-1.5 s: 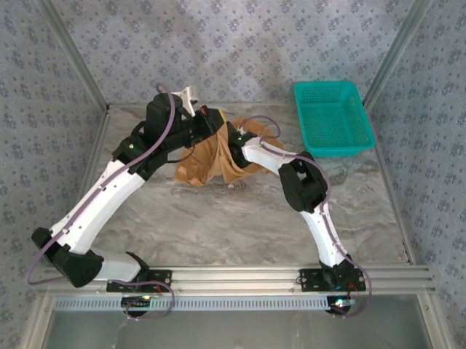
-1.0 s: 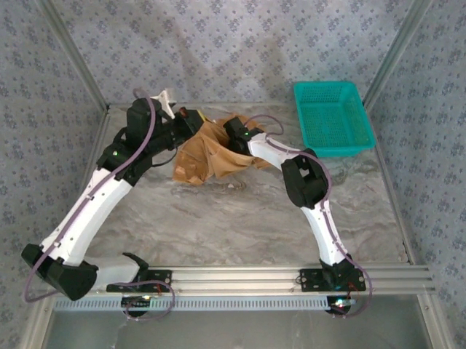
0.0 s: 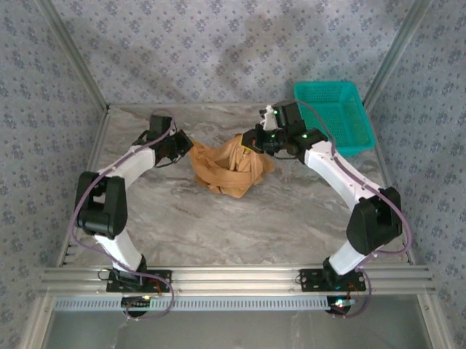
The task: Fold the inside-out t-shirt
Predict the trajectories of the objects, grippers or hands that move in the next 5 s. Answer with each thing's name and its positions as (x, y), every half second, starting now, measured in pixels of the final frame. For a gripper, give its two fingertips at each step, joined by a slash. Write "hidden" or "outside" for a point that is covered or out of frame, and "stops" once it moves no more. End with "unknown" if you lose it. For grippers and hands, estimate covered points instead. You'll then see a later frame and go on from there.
orange t-shirt: (230, 167) (235, 167) (239, 167) (239, 169) (250, 187) (252, 181) (253, 168) (253, 156) (255, 162) (257, 174) (259, 178)
robot's left gripper: (192, 146)/(192, 146) (203, 162)/(215, 157) (235, 164)/(245, 169) (239, 152)/(239, 152) (246, 147)/(246, 147) (241, 164)/(241, 164) (237, 156)/(237, 156) (193, 154)/(193, 154) (203, 165)/(207, 164) (220, 172)/(229, 172) (226, 183)/(238, 180)
robot's right gripper: (240, 143)/(240, 143) (252, 133)/(252, 133) (252, 137)/(252, 137) (262, 140)/(262, 140) (269, 136)/(272, 138) (270, 165)/(283, 169) (264, 186)/(264, 186) (298, 138)/(298, 138) (288, 161)/(296, 167) (266, 159)/(280, 161) (266, 169)/(266, 169)

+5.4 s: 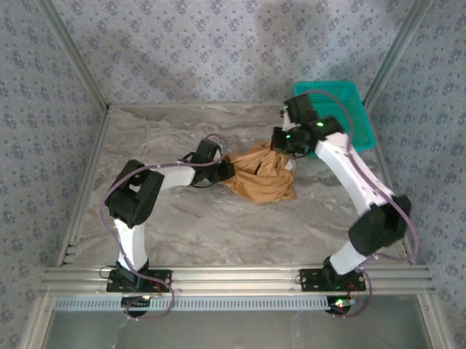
orange t-shirt: (261, 174) (253, 160) (253, 171) (253, 171) (253, 171) (252, 170) (251, 170) (242, 169) (204, 167) (196, 165) (194, 166)
robot's left gripper: (234, 173)/(234, 173) (203, 150)/(203, 150) (220, 163)/(220, 163) (218, 163)/(218, 163) (216, 163)/(216, 163) (213, 160)/(213, 160) (213, 161)/(213, 161) (194, 156)/(194, 156) (174, 141)/(174, 141) (184, 137)/(184, 137) (176, 143)/(176, 143)
robot's right gripper: (275, 146)/(275, 146) (307, 137)/(307, 137) (272, 162)/(280, 164) (260, 178)/(273, 178) (269, 166)/(269, 166) (259, 162)/(268, 161) (262, 176)/(268, 175) (262, 146)/(262, 146) (292, 127)/(292, 127) (221, 171)/(237, 171) (177, 181)/(195, 178)

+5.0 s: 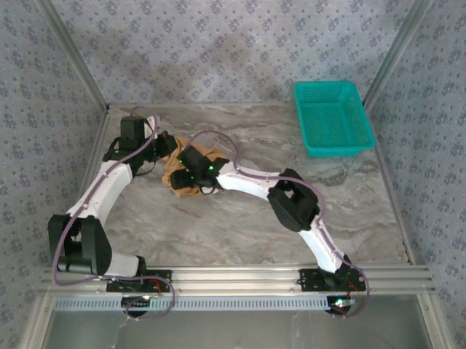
orange t-shirt: (194, 166) (203, 167) (212, 168) (220, 177) (223, 182) (226, 182) (231, 178) (237, 178) stops
robot's left gripper: (176, 143)/(176, 143) (165, 142)/(165, 142) (162, 137)/(162, 137) (208, 161)/(208, 161) (200, 167)/(209, 163) (196, 191)/(208, 187) (191, 190)/(191, 190) (188, 182)/(197, 180) (234, 178)/(246, 188) (244, 180)/(244, 180) (240, 158)/(240, 158)
robot's right gripper: (177, 181)/(195, 178) (204, 168)/(204, 168) (279, 145)/(279, 145) (277, 156)/(289, 161) (242, 177)/(255, 177) (242, 175)/(242, 175) (257, 153)/(257, 153) (278, 165)/(278, 165) (275, 166)/(275, 166) (276, 165)/(276, 165) (278, 161)/(278, 161)

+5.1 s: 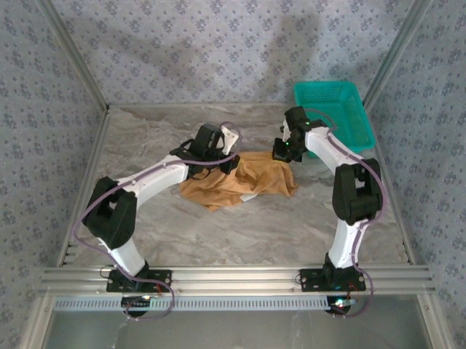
orange t-shirt: (238, 180) (235, 180) (235, 180) (236, 181) (244, 183) (244, 185) stops
robot's left gripper: (238, 160)/(238, 160) (232, 161)/(232, 161) (231, 162)/(231, 162) (229, 160)/(229, 160) (236, 154)/(236, 154) (227, 167)/(238, 170) (242, 169)/(250, 173) (250, 164)/(250, 164) (244, 151)/(244, 151) (246, 170)/(254, 171) (252, 164)/(252, 164)
robot's right gripper: (276, 159)/(276, 159) (255, 170)/(258, 170) (237, 178)/(247, 178) (243, 169)/(244, 169) (256, 161)/(256, 161) (257, 168)/(257, 168) (256, 168)/(256, 168) (259, 168)/(259, 168) (266, 171)/(266, 171) (262, 165)/(262, 165) (265, 170)/(265, 170)

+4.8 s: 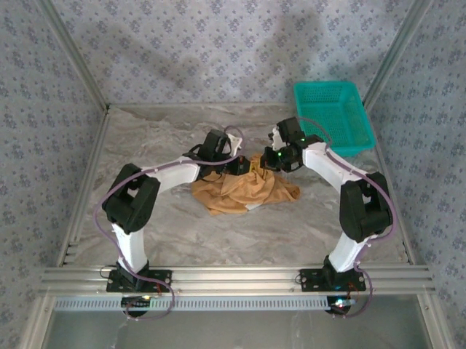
robot's left gripper: (251, 167)/(251, 167) (243, 166)/(243, 166) (248, 168)/(248, 168) (248, 169)/(248, 169) (235, 158)/(235, 158) (240, 160)/(240, 160) (241, 164)/(241, 164) (247, 169)/(247, 169) (243, 171)/(248, 171) (254, 187)/(262, 187) (259, 190)/(259, 190)
robot's right gripper: (262, 166)/(262, 166) (261, 168)/(261, 168) (264, 175)/(272, 176) (255, 179)/(260, 179) (272, 183)/(272, 183) (261, 194)/(271, 195) (251, 174)/(251, 174) (277, 189)/(277, 189) (278, 199)/(279, 199) (277, 193)/(277, 193) (277, 192)/(277, 192)

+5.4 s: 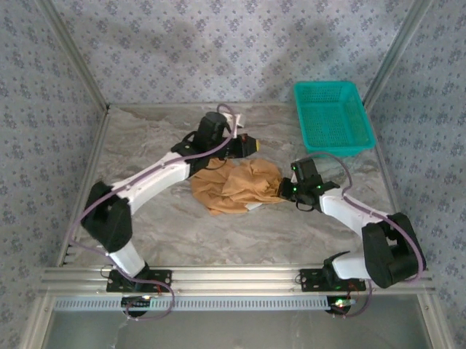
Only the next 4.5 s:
robot's left gripper: (258, 146)/(258, 146) (241, 182)/(241, 182) (236, 181)/(236, 181) (229, 185)/(229, 185) (214, 183)/(214, 183) (211, 181)/(211, 181) (211, 181)/(211, 181) (209, 180)/(209, 180) (213, 179)/(217, 177) (249, 184)/(254, 184)
robot's right gripper: (280, 190)/(280, 190) (284, 188)/(285, 188) (272, 191)/(278, 191) (278, 190)/(278, 190) (274, 157)/(274, 157) (278, 157)/(282, 158) (241, 193)/(249, 193) (251, 186)/(251, 186) (280, 188)/(280, 188) (276, 185)/(276, 185)

